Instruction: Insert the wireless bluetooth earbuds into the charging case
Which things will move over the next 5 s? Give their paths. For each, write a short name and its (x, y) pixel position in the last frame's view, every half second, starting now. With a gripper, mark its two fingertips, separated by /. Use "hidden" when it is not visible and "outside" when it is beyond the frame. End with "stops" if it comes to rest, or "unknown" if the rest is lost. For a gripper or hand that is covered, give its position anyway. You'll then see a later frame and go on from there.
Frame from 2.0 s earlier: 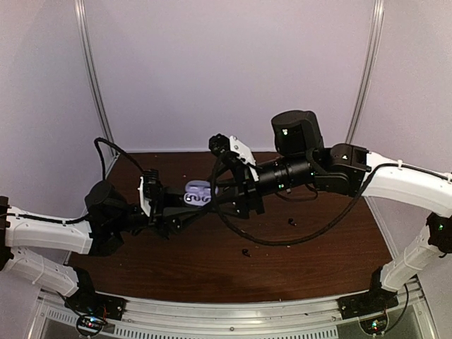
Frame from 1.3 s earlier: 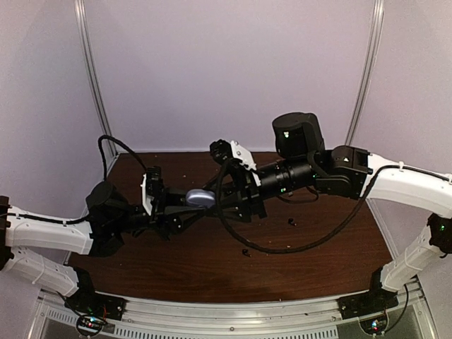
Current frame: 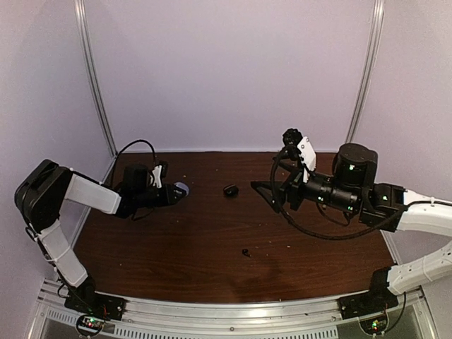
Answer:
lavender charging case: (181, 189) (186, 198) (183, 200) (182, 201) (182, 201) (182, 201) (182, 201) (182, 201) hidden hidden hidden
black charging case: (230, 190) (230, 190) (230, 190) (230, 190) (230, 190) (230, 190) (232, 191) (230, 190) (239, 188) (250, 188) (255, 190)
left gripper: (186, 194)/(181, 186) (191, 202)/(186, 194) (188, 202)/(185, 194) (182, 181)/(177, 176) (213, 192)/(219, 185) (227, 198)/(233, 188) (232, 196)/(237, 189) (232, 196)/(236, 187) (243, 195)/(242, 184) (255, 197)/(251, 184) (260, 200)/(256, 186)
right gripper: (251, 184)/(273, 159) (254, 181)/(280, 166) (258, 175)/(276, 168) (263, 172)/(275, 167) (265, 175)/(273, 171) (268, 176)/(273, 172) (270, 175)/(273, 172) (271, 180)/(274, 177) (268, 184)/(270, 181) (261, 188)/(264, 183) (256, 194)/(259, 188)

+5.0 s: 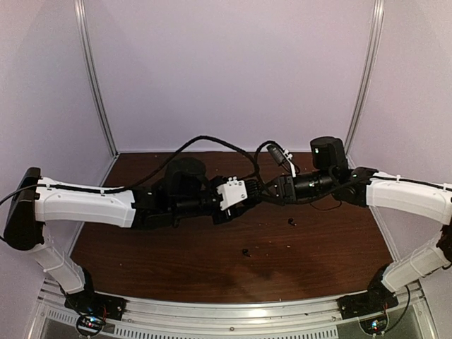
black charging case: (255, 190) (254, 190) (253, 184) (255, 154) (245, 157) (240, 160) (240, 159) (241, 158) (241, 163) (242, 171) (241, 173)
left gripper: (260, 200)/(256, 186) (253, 200)/(249, 183) (239, 197)/(232, 178) (235, 191)/(229, 171) (243, 181)/(239, 166) (248, 176)/(239, 157) (248, 174)/(240, 156) (250, 170)/(242, 156) (250, 174)/(244, 162) (249, 183)/(244, 170) (249, 185)/(244, 172)
right gripper: (256, 195)/(258, 188) (254, 193)/(257, 185) (253, 184)/(257, 177) (258, 153)/(258, 146) (251, 155)/(252, 147) (245, 160)/(247, 151) (245, 160)/(247, 150) (245, 159)/(247, 149) (247, 162)/(248, 149) (247, 166)/(249, 150) (243, 170)/(246, 154)

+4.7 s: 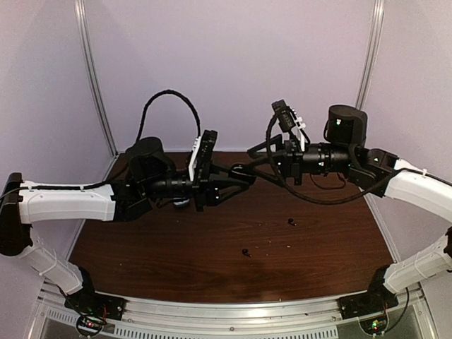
black charging case: (242, 174) (241, 172) (241, 172) (242, 175) (242, 178) (239, 174) (239, 173) (239, 171) (242, 173) (235, 179) (229, 184)
left gripper: (249, 186)/(244, 173) (248, 184)/(243, 172) (248, 185)/(242, 172) (248, 189)/(243, 176) (248, 190)/(243, 177) (246, 186)/(240, 174) (245, 186)/(240, 173) (244, 186)/(239, 173) (246, 188)/(241, 175) (240, 195)/(235, 182) (234, 200)/(230, 187)
right gripper: (244, 167)/(247, 151) (243, 171)/(246, 155) (242, 170)/(245, 155) (245, 160)/(249, 148) (246, 160)/(250, 148) (242, 175)/(245, 159) (243, 167)/(247, 153) (244, 160)/(248, 148) (245, 157)/(247, 145) (261, 165)/(264, 157) (278, 186)/(281, 182)

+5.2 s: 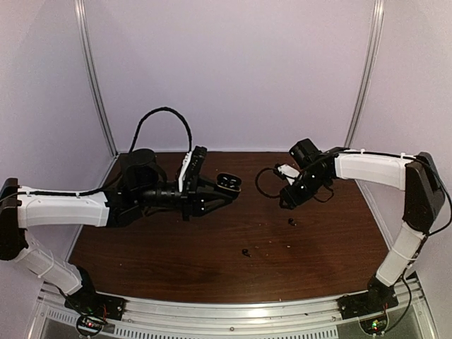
black charging case: (229, 184) (228, 186) (228, 187) (225, 185) (220, 183) (210, 182) (202, 177) (197, 178) (195, 178) (194, 175) (192, 173)
black earbud: (292, 222) (292, 222) (292, 222) (292, 222) (289, 213) (281, 190) (264, 139) (234, 158) (208, 177) (203, 169) (199, 169)
left gripper: (234, 200)/(230, 187) (233, 201)/(229, 189) (233, 202)/(229, 189) (230, 200)/(226, 188) (225, 198)/(220, 186) (217, 196)/(211, 184) (211, 191)/(203, 181) (207, 193)/(198, 182) (206, 193)/(197, 181) (205, 191)/(196, 179) (204, 188)/(195, 177)
right gripper: (282, 206)/(285, 202) (289, 221)/(294, 219) (289, 222)/(294, 221) (289, 222)/(293, 221) (286, 213)/(289, 211) (277, 187)/(279, 185) (262, 134)/(263, 131) (233, 154)/(233, 147) (208, 176)/(209, 169) (203, 166)/(205, 157) (198, 165)/(200, 156)

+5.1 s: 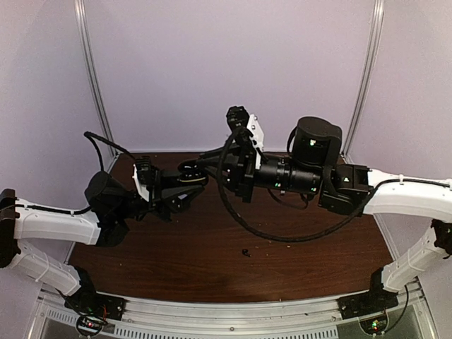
black charging case: (192, 173) (192, 173) (192, 173) (191, 172) (191, 172) (191, 172) (191, 170) (191, 168) (190, 166) (194, 173) (203, 183)
black earbud: (198, 169) (197, 169) (197, 169) (197, 169) (198, 169) (197, 169) (198, 169) (199, 168) (199, 166) (204, 172) (213, 184)
left gripper: (204, 188)/(195, 177) (204, 188)/(195, 177) (204, 187)/(195, 176) (203, 186)/(194, 176) (203, 186)/(194, 175) (203, 186)/(194, 175) (203, 184)/(194, 174) (202, 182)/(193, 171) (201, 179)/(192, 169) (204, 188)/(196, 176) (209, 201)/(205, 186)
right gripper: (196, 165)/(199, 156) (196, 165)/(198, 156) (195, 165)/(198, 157) (196, 166)/(198, 158) (197, 165)/(200, 157) (195, 166)/(198, 157) (194, 166)/(200, 157) (194, 170)/(205, 156) (196, 177)/(211, 158) (219, 175)/(229, 153) (222, 189)/(227, 166)

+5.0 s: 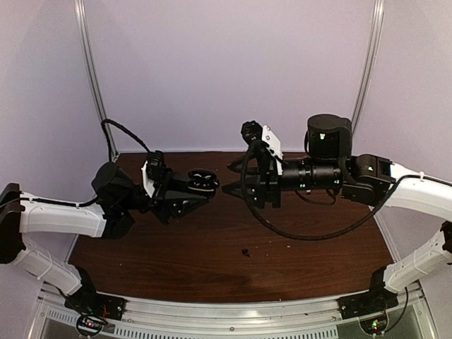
black charging case: (203, 182) (206, 186) (207, 186) (207, 188) (208, 191) (208, 193) (208, 193) (209, 193) (212, 192) (214, 194) (215, 194)
black earbud: (213, 183) (214, 187) (216, 187) (216, 189) (217, 192) (216, 194) (216, 194) (216, 194) (219, 194) stops
left gripper: (209, 200)/(205, 185) (211, 204)/(207, 189) (212, 203)/(208, 189) (212, 205)/(209, 191) (211, 209)/(209, 194) (211, 211)/(210, 196) (211, 211)/(210, 196) (212, 211)/(210, 196) (214, 210)/(212, 195) (217, 211)/(215, 196) (219, 211)/(216, 196)
right gripper: (222, 189)/(227, 166) (219, 193)/(223, 171) (216, 197)/(221, 174) (219, 201)/(223, 176) (226, 205)/(227, 178) (225, 203)/(225, 178) (224, 203)/(224, 178) (222, 204)/(222, 179) (218, 204)/(220, 179) stops

